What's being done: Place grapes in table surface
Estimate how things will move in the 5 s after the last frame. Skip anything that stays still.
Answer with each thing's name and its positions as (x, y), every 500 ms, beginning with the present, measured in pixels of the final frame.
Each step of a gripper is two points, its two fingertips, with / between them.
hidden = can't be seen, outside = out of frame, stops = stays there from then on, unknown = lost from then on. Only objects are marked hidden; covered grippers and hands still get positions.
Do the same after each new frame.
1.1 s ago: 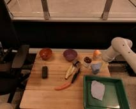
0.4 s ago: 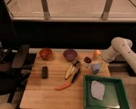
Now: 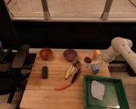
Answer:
bunch of dark red grapes: (88, 60) (88, 60) (88, 60) (88, 60) (88, 60) (88, 60) (88, 60) (89, 59) (89, 59) (88, 56) (84, 60)
robot's right gripper: (100, 71)/(96, 58) (100, 71)/(96, 58) (100, 71)/(96, 58) (100, 70)/(96, 58) (92, 65)/(88, 53) (88, 64)/(84, 52) (87, 62)/(85, 57) (88, 60)/(88, 60) (89, 58)/(88, 57) (88, 53)/(88, 52) (87, 52)/(87, 51)

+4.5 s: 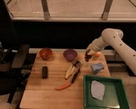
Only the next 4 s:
bunch of dark red grapes: (88, 56) (84, 60) (80, 64) (77, 76) (78, 89) (79, 90) (78, 91) (77, 91) (76, 92)
robot's right gripper: (88, 53)/(88, 52) (87, 52)/(87, 51) (81, 60)/(81, 59) (78, 73)/(77, 72) (78, 86)/(77, 84) (79, 88)/(76, 84) (79, 89)/(76, 85) (75, 90)/(74, 89) (78, 94)/(72, 85)

